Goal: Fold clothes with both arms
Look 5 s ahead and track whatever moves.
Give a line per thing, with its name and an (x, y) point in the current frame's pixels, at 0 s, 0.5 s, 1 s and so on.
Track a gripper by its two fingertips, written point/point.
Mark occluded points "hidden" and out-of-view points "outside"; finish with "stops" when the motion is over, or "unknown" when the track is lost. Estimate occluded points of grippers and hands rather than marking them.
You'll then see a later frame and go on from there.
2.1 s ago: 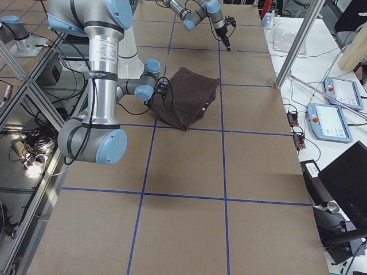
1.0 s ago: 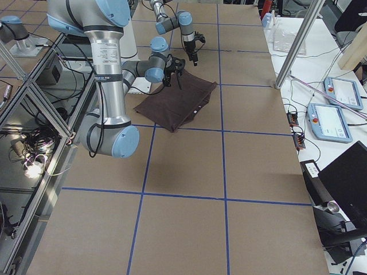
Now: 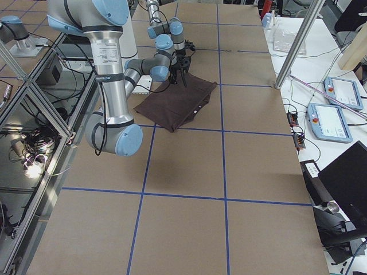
dark brown shirt: (177, 100) (177, 100) (184, 94) (193, 88) (202, 83) (205, 83) (208, 83) (212, 83) stops
robot's left gripper: (181, 67)/(185, 72) (181, 69)/(184, 73) (181, 71)/(182, 71) (192, 65)/(193, 66) (220, 61)/(220, 61) (236, 67)/(236, 68) (240, 68)/(240, 69) (240, 63)/(243, 68) (232, 56)/(235, 61) (226, 49)/(229, 54) (225, 48)/(228, 54)
robot's right gripper: (180, 70)/(176, 83) (180, 70)/(177, 83) (181, 71)/(177, 83) (181, 71)/(177, 84) (182, 71)/(178, 84) (182, 70)/(178, 83) (182, 70)/(178, 83) (186, 76)/(183, 89) (191, 80)/(190, 90) (190, 81)/(190, 90) (183, 85)/(183, 94)

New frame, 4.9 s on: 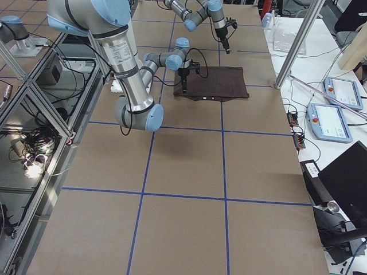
robot's right gripper: (184, 84)/(185, 93) (181, 89)/(182, 97) (180, 92)/(181, 99) (179, 93)/(180, 100) (178, 96)/(179, 104) (177, 101)/(179, 108) (181, 91)/(183, 99) (184, 87)/(186, 95) (182, 91)/(185, 99) (182, 94)/(184, 101) (182, 98)/(184, 105)

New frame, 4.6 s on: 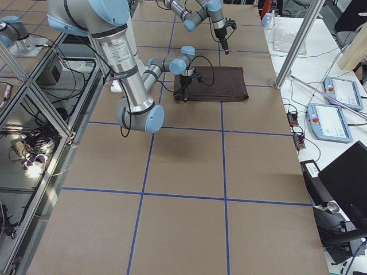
robot's left gripper: (224, 49)/(227, 54) (224, 49)/(227, 54) (223, 48)/(226, 53) (205, 51)/(208, 55) (182, 62)/(187, 67) (178, 64)/(183, 68) (177, 64)/(182, 69) (177, 66)/(180, 70) (178, 68)/(179, 68) stops
robot's right gripper: (183, 94)/(185, 102) (181, 100)/(182, 107) (185, 93)/(187, 101) (189, 80)/(190, 90) (188, 76)/(189, 86) (189, 75)/(190, 85) (189, 75)/(190, 85) (189, 73)/(190, 84) (188, 72)/(189, 83) (187, 74)/(186, 84) (182, 77)/(178, 86)

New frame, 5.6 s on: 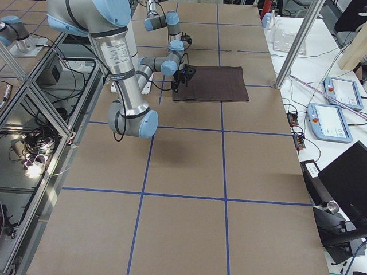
dark brown shirt: (210, 84) (210, 84) (210, 84) (210, 84) (210, 84) (210, 84) (210, 84) (209, 83) (207, 83) (201, 82) (199, 81)
robot's left gripper: (180, 65)/(180, 65) (180, 65)/(181, 65) (181, 65)/(181, 65) (181, 64)/(181, 64) (182, 64)/(182, 64) (182, 64)/(182, 64) (182, 64)/(182, 64) (182, 64)/(182, 64) (181, 61)/(182, 61) (174, 55)/(175, 55) (171, 53)/(171, 53)
robot's right gripper: (183, 84)/(176, 92) (180, 90)/(173, 98) (179, 92)/(172, 100) (179, 93)/(172, 100) (178, 93)/(173, 100) (178, 94)/(174, 98) (178, 93)/(177, 95) (179, 92)/(178, 92) (177, 86)/(177, 87) (171, 80)/(170, 80) (178, 77)/(177, 78)

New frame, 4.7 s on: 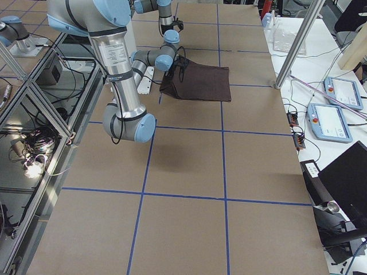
dark brown shirt: (196, 81) (202, 82) (207, 82) (209, 82) (211, 82) stops
robot's left gripper: (171, 53)/(171, 53) (180, 53)/(180, 53) (207, 55)/(207, 55) (216, 55)/(216, 55) (220, 59)/(221, 59) (234, 48)/(239, 52) (235, 43)/(239, 48) (232, 42)/(236, 47) stops
robot's right gripper: (171, 78)/(171, 78) (188, 78)/(188, 78) (208, 82)/(208, 82) (218, 83)/(218, 83) (224, 86)/(224, 86) (244, 91)/(240, 95) (248, 91)/(242, 100) (226, 76)/(223, 86) (212, 73)/(212, 81) (203, 80)/(203, 84) (201, 82)/(202, 86)

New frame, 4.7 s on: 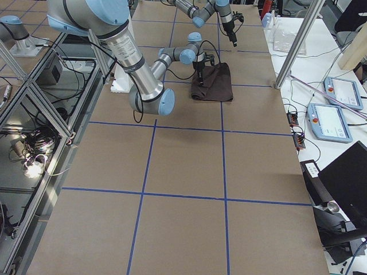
robot's left gripper: (231, 41)/(235, 46) (231, 41)/(235, 46) (231, 41)/(235, 47) (231, 41)/(235, 47) (231, 41)/(235, 46) (231, 42)/(235, 47) (232, 41)/(235, 46) (232, 41)/(235, 46) (232, 37)/(235, 43) (232, 14)/(231, 21) outside/(220, 3)
robot's right gripper: (202, 81)/(202, 85) (201, 82)/(201, 86) (201, 85)/(201, 86) (201, 86)/(201, 86) (208, 87)/(208, 87) (224, 93)/(224, 93) (239, 93)/(241, 98) (247, 93)/(251, 103) (251, 115)/(254, 129) (239, 149)/(244, 166) (223, 159)/(226, 177)

